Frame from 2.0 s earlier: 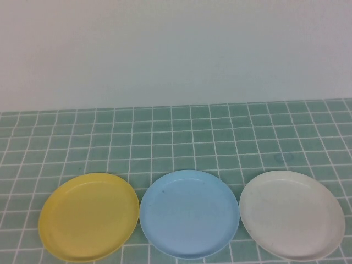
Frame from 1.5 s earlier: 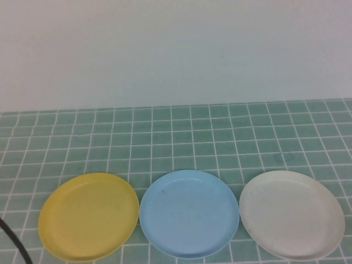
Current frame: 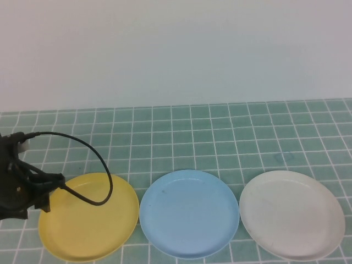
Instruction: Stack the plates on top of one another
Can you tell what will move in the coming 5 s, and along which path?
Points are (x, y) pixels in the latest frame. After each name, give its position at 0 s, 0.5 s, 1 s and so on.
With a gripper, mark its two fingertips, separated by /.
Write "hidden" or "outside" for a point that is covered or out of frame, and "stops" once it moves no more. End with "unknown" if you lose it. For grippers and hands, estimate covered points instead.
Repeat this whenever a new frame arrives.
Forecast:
yellow plate: (89, 217) (89, 217) (89, 213) (89, 190) (102, 153) (171, 195) (185, 208) (189, 212) stops
robot's left gripper: (27, 212)/(46, 207) (35, 220)/(48, 216) (41, 217)/(44, 217) (41, 199)/(41, 199) (58, 143)/(58, 143) (136, 187)/(136, 187) (140, 187)/(141, 187) (138, 187)/(148, 188) (120, 115)/(121, 115) (69, 95)/(69, 95) (53, 97)/(53, 97)
robot's right gripper: outside outside outside outside outside outside outside outside outside outside (341, 215)/outside

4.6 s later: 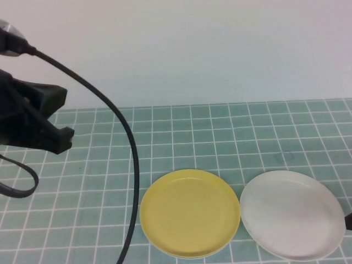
yellow plate: (190, 213) (190, 213) (190, 213) (189, 213) (189, 213) (189, 213) (190, 214) (192, 216) (195, 218) stops
white plate: (292, 215) (292, 215) (292, 215) (298, 212) (264, 209) (219, 207) (193, 207) (195, 211) (196, 215) stops
robot's left gripper: (62, 96)/(62, 96) (53, 96)/(53, 96) (51, 95)/(51, 95) (51, 95)/(51, 95) (51, 93)/(51, 93) (51, 93)/(51, 93) (64, 101)/(64, 101) (64, 100)/(64, 100) (30, 108)/(30, 108) outside outside
robot's right gripper: (350, 225)/outside (339, 214)/outside (336, 225)/(344, 226) (343, 219)/(344, 219) (338, 142)/(339, 142) (231, 168)/(232, 168) (232, 186)/(233, 186) (231, 190)/(236, 187) (245, 173)/(247, 172) (288, 168)/(288, 168) (333, 184)/(333, 184)

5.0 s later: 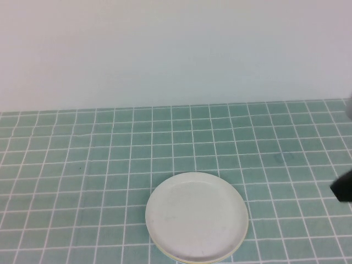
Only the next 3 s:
robot's right gripper: (338, 189)/(338, 189) outside outside outside outside outside outside

